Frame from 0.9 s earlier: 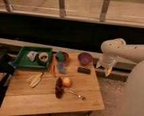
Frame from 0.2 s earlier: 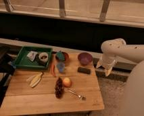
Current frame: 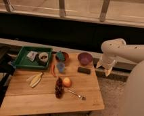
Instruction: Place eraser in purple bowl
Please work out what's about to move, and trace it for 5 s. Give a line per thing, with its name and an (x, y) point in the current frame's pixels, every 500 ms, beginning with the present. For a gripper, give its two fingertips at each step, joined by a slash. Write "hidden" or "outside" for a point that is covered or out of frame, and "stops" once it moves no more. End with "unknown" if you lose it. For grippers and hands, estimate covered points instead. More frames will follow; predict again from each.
robot's right gripper: (99, 67)/(110, 76) (99, 67)/(110, 76) (99, 67)/(110, 76) (95, 65)/(106, 74) (90, 64)/(100, 72) (91, 64)/(101, 72) (90, 64)/(99, 72) (88, 67)/(96, 75) (86, 69)/(93, 77) (84, 68)/(91, 76) (85, 71)/(88, 74)

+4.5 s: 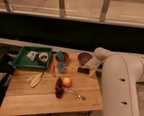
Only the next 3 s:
black rectangular eraser: (84, 71) (84, 71) (84, 71) (85, 67) (87, 61) (87, 56) (84, 58)
robot's right gripper: (84, 68)/(91, 76) (85, 71)/(88, 74) (87, 70)/(88, 71) (90, 69)/(91, 69) (95, 60)/(95, 61) (91, 55)/(92, 56) (85, 56)/(89, 62)

